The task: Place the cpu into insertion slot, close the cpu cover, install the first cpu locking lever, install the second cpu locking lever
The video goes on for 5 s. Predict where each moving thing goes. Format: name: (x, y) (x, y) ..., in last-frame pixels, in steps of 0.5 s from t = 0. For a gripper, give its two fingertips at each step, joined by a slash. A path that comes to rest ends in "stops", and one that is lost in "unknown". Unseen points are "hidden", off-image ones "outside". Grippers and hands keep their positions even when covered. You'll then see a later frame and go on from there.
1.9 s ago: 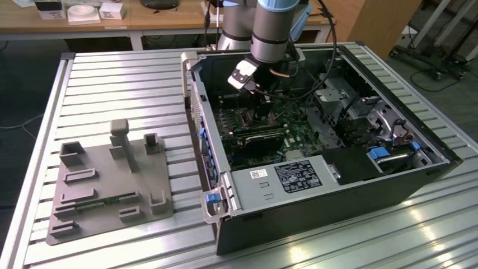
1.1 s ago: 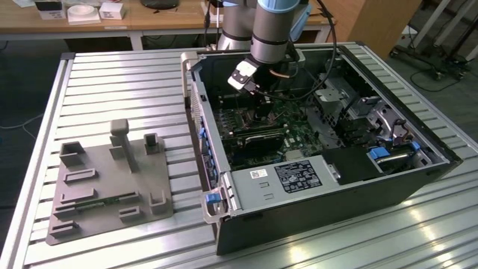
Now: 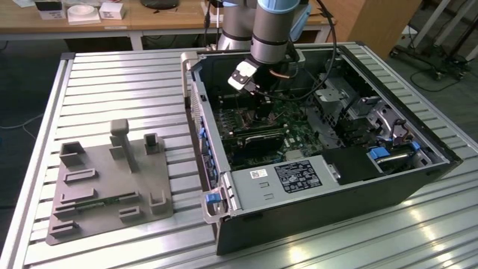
gripper: (257, 124)/(253, 112) (257, 124)/(252, 111) (258, 124)/(253, 111) (258, 122)/(253, 109) (258, 120)/(253, 108) (257, 116)/(255, 110) stops

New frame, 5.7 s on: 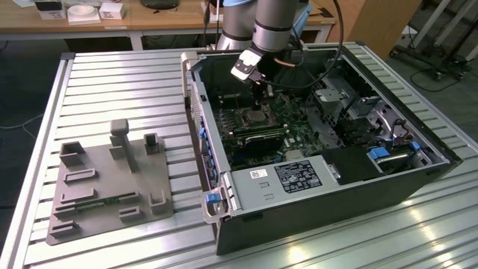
gripper: (257, 111)/(257, 111) (257, 108)/(257, 108) (258, 106)/(258, 106) (258, 106)/(258, 106) (258, 106)/(258, 106) (259, 106)/(259, 106) (261, 106)/(261, 106) (263, 106)/(263, 106) (267, 106)/(267, 106) stops

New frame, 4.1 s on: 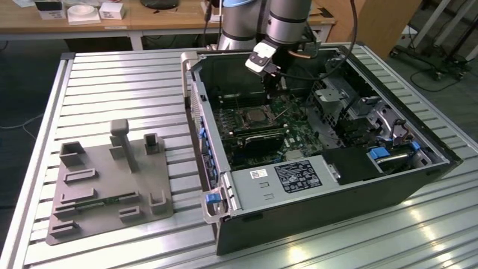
gripper: (268, 106)/(268, 106) (268, 105)/(268, 105) (269, 103)/(269, 103) (269, 101)/(269, 101) (272, 101)/(272, 101) (274, 100)/(274, 100) (274, 99)/(274, 99) (276, 98)/(276, 98) (278, 98)/(278, 98) (281, 97)/(281, 97) (284, 97)/(284, 97)

